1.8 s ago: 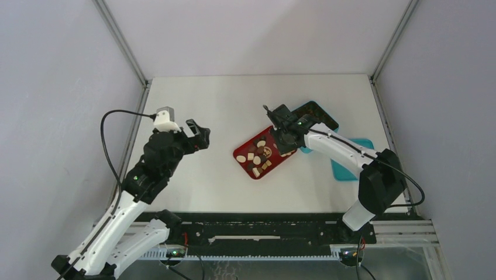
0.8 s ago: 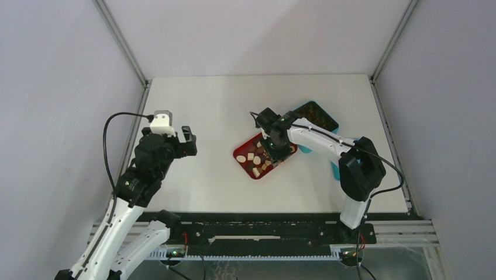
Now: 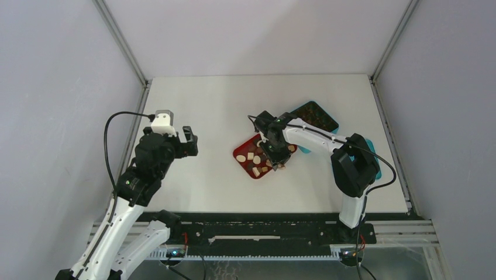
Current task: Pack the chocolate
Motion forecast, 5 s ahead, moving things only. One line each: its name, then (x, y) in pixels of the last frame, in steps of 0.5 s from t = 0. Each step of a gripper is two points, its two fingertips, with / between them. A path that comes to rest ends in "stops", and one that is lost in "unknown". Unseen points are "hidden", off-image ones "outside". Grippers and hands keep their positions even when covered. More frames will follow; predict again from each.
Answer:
small beige tongs: (275, 159) (276, 157) (300, 141) (320, 127) (326, 120) (325, 119) (325, 119) (309, 128) (288, 144) (275, 154) (271, 156)
robot's right gripper: (276, 168)/(281, 165) (278, 165)/(282, 163) (294, 147)/(299, 145) (323, 129)/(328, 129) (327, 124)/(331, 124) (326, 125)/(331, 124) (324, 126)/(330, 126) (309, 132)/(315, 131) (285, 151)/(290, 149) (275, 165)/(280, 162) (272, 165)/(277, 162)

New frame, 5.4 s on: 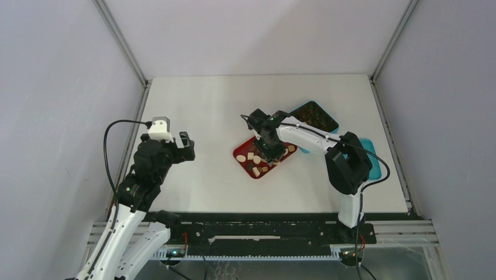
small beige tongs: (270, 155) (270, 154) (272, 151) (297, 137) (310, 132) (311, 131) (302, 137) (291, 145) (280, 156) (274, 165) (274, 166)
robot's right gripper: (271, 164)/(277, 160) (271, 162)/(276, 159) (274, 158)/(278, 155) (296, 143)/(301, 141) (314, 137)/(319, 136) (312, 138)/(318, 137) (310, 137)/(318, 135) (291, 146)/(298, 143) (277, 165)/(283, 161) (273, 174)/(278, 170) (277, 174)/(281, 170)

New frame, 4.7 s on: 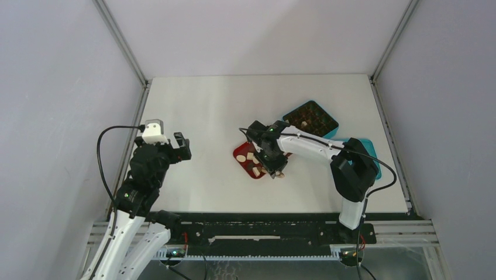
small beige tongs: (274, 167) (275, 165) (276, 166) (284, 156) (292, 150) (299, 144) (306, 138) (298, 141) (276, 150) (269, 156) (274, 154)
robot's right gripper: (274, 176)/(279, 172) (276, 172)/(280, 168) (277, 172)/(281, 168) (284, 160)/(288, 157) (306, 145)/(311, 143) (308, 144)/(313, 142) (307, 144)/(314, 142) (295, 146)/(302, 144) (273, 155)/(279, 151) (268, 160)/(274, 156) (277, 157)/(283, 154)

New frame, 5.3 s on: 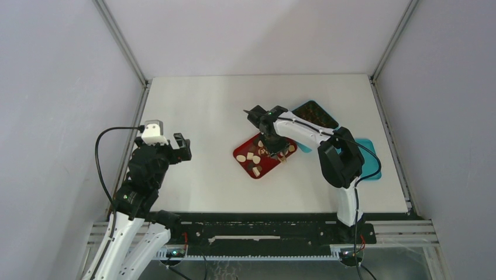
robot's right gripper: (278, 157)/(284, 154) (273, 156)/(279, 153) (274, 155)/(279, 152) (279, 151)/(284, 149) (281, 153)/(285, 151) (276, 153)/(282, 151) (276, 153)/(281, 151) (278, 148)/(283, 147) (286, 145)/(291, 144) (281, 156)/(286, 155) (275, 151)/(279, 150)

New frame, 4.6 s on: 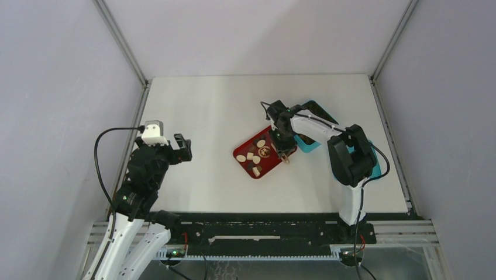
small beige tongs: (281, 153) (280, 148) (279, 145) (279, 146) (281, 149) (284, 150) (283, 148) (272, 146) (261, 144) stops
robot's left gripper: (164, 142)/(189, 140) (164, 142)/(189, 140) (165, 142)/(189, 140) (165, 142)/(189, 140) (165, 142)/(190, 140) (166, 142)/(190, 140) (171, 141)/(194, 139) (196, 138)/(213, 135) (229, 135)/(242, 131) (246, 130)/(254, 126) (254, 125)/(254, 124)
robot's right gripper: (280, 157)/(284, 155) (275, 150)/(279, 148) (282, 147)/(287, 145) (279, 149)/(283, 148) (283, 152)/(287, 150) (285, 151)/(290, 149) (281, 148)/(285, 146) (269, 146)/(273, 144) (260, 148)/(264, 145) (257, 147)/(261, 144) (257, 143)/(261, 139)

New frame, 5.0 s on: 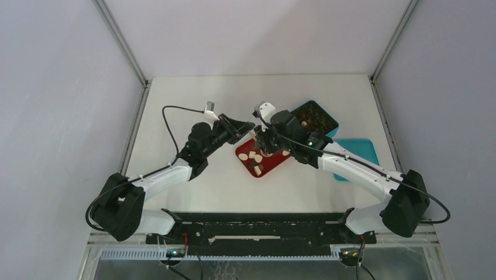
robot's left gripper: (254, 125)/(254, 124) (252, 126)/(251, 125) (252, 125)/(252, 124) (246, 134)/(248, 126) (211, 130)/(226, 124) (185, 133)/(208, 134) (178, 136)/(202, 138) stops
robot's right gripper: (257, 143)/(261, 139) (256, 142)/(263, 136) (256, 139)/(261, 135) (264, 144)/(268, 140) (276, 148)/(280, 145) (281, 144)/(286, 142) (282, 140)/(288, 137) (280, 143)/(286, 139) stops

